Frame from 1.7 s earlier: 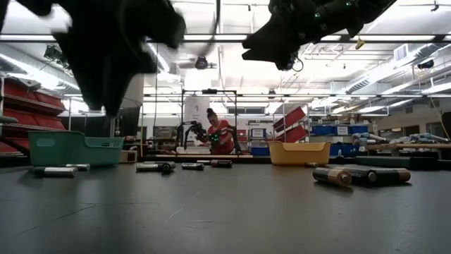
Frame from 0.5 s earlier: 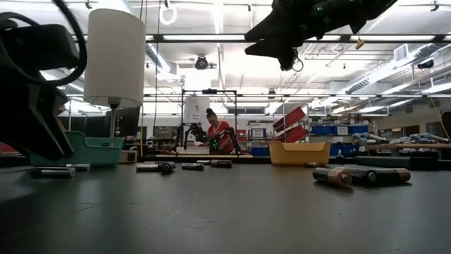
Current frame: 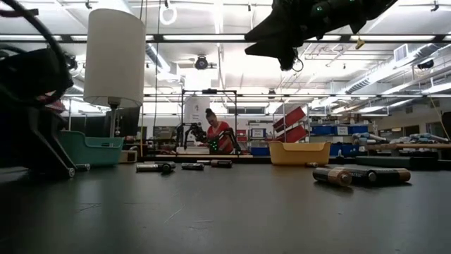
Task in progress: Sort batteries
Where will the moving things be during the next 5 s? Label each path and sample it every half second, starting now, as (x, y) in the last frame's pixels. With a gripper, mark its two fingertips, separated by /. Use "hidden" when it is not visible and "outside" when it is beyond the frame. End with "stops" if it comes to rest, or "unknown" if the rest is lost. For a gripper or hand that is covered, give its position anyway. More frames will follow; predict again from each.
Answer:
left gripper: (63, 178)/(74, 171) (90, 156)/(99, 151) (116, 135)/(123, 131) (142, 113)/(148, 111) (101, 114)/(107, 114) (87, 108)/(94, 109) (115, 92)/(121, 90) (143, 75)/(149, 72) (160, 73)/(165, 67) (162, 85)/(168, 79) (168, 80)/(174, 73)
right gripper: (245, 37)/(245, 52) (244, 35)/(245, 49) (243, 33)/(244, 46) (242, 32)/(243, 44) (243, 31)/(244, 44) (247, 35)/(249, 47) (258, 46)/(262, 55) (268, 57)/(275, 62) (313, 81)/(332, 79) (372, 115)/(410, 105) (365, 134)/(399, 127)

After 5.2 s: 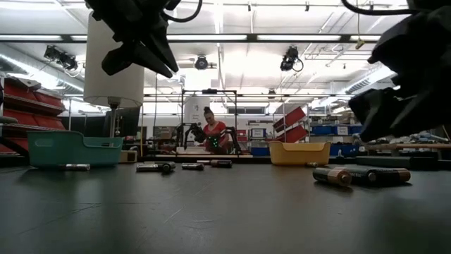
black and copper battery: (388, 176) (388, 176) (387, 176) (376, 174) (337, 157) (298, 134) (287, 132) hidden hidden hidden hidden
left gripper: (171, 78)/(177, 71) (171, 78)/(177, 71) (170, 79)/(176, 73) (168, 80)/(175, 73) (169, 80)/(175, 73) (171, 78)/(178, 71) (173, 76)/(179, 70) (175, 75)/(181, 68) (175, 73)/(182, 67) (178, 72)/(184, 65) (184, 64)/(190, 56)
right gripper: (362, 141)/(395, 136) (359, 163)/(391, 168) (360, 173)/(380, 181) (355, 173)/(367, 178) (323, 157)/(331, 161) (293, 133)/(297, 137) (286, 132)/(289, 135) (287, 140)/(291, 143) (290, 127)/(295, 129) (300, 106)/(305, 111) (310, 122)/(318, 126)

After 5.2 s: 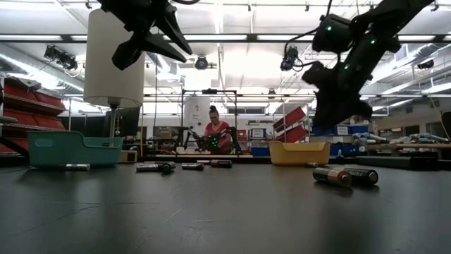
small silver battery: (315, 165) (315, 165) (315, 165) (315, 165) (314, 165) (309, 165) (303, 165) (300, 164) (294, 162) (290, 156) (282, 129)
right gripper: (313, 128)/(323, 131) (309, 152)/(321, 154) (308, 152)/(325, 157) (305, 164)/(321, 167) (302, 166)/(317, 167) (301, 167)/(312, 168) (300, 168)/(307, 169) (299, 166)/(304, 167) (294, 164)/(300, 165) (291, 157)/(296, 160) (284, 127)/(288, 130)

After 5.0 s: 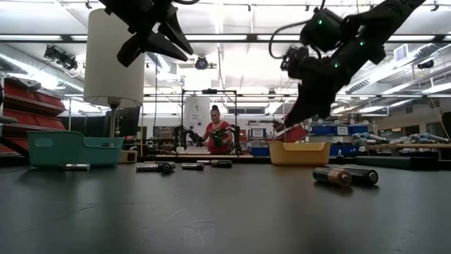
small silver battery: (282, 127) (268, 83) (255, 53) (251, 35) (249, 23) (246, 12) (244, 13) (218, 32) (122, 100) (75, 123) hidden
left gripper: (187, 61)/(192, 54) (202, 57)/(207, 50) (226, 44)/(233, 31) (235, 32)/(244, 13) (244, 29)/(254, 9) (244, 23)/(253, 5) (244, 19)/(249, 10) (220, 33)/(225, 27) (128, 99)/(133, 97) (80, 124)/(85, 123) (92, 122)/(97, 121)
right gripper: (284, 125)/(288, 128) (270, 85)/(274, 90) (257, 55)/(259, 60) (251, 36)/(254, 42) (249, 24)/(251, 30) (246, 13)/(248, 20) (246, 14)/(248, 22) (250, 22)/(250, 34) (259, 49)/(261, 60) (254, 42)/(256, 52) (254, 42)/(256, 53)

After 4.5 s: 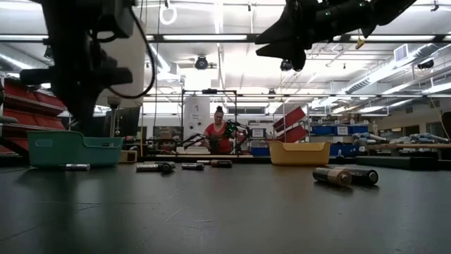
small silver battery: (75, 167) (75, 167) (75, 167) (75, 167) (74, 167) (73, 167) (70, 168) (68, 168) (86, 159) hidden hidden
left gripper: (80, 124)/(85, 123) (92, 122)/(97, 121) (103, 120)/(110, 119) (110, 132)/(117, 131) (79, 157)/(93, 160) (75, 166)/(89, 169) (73, 168)/(79, 171) (72, 169)/(68, 174) (93, 160)/(89, 163) (97, 151)/(93, 154) (90, 143)/(87, 145)
right gripper: (254, 42)/(256, 52) (254, 42)/(256, 53) (254, 42)/(256, 53) (252, 42)/(254, 54) (251, 34)/(253, 48) (249, 28)/(252, 44) (249, 28)/(251, 43) (249, 28)/(251, 43) (249, 26)/(251, 42) (250, 23)/(251, 39) (251, 18)/(250, 35)

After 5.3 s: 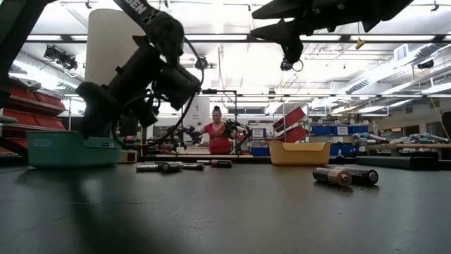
left gripper: (86, 138)/(83, 140) (114, 125)/(114, 126) (139, 115)/(142, 115) (163, 100)/(168, 99) (187, 75)/(190, 73) (191, 60)/(195, 56) (190, 53)/(194, 49) (188, 54)/(192, 49) (175, 72)/(181, 67) (166, 86)/(173, 82) (163, 90)/(170, 86)
right gripper: (252, 15)/(250, 32) (253, 32)/(253, 47) (253, 40)/(254, 51) (253, 42)/(254, 48) (252, 38)/(254, 44) (249, 77)/(252, 82) (219, 72)/(222, 77) (202, 73)/(205, 78) (215, 80)/(217, 84) (220, 94)/(223, 98) (212, 128)/(216, 132)

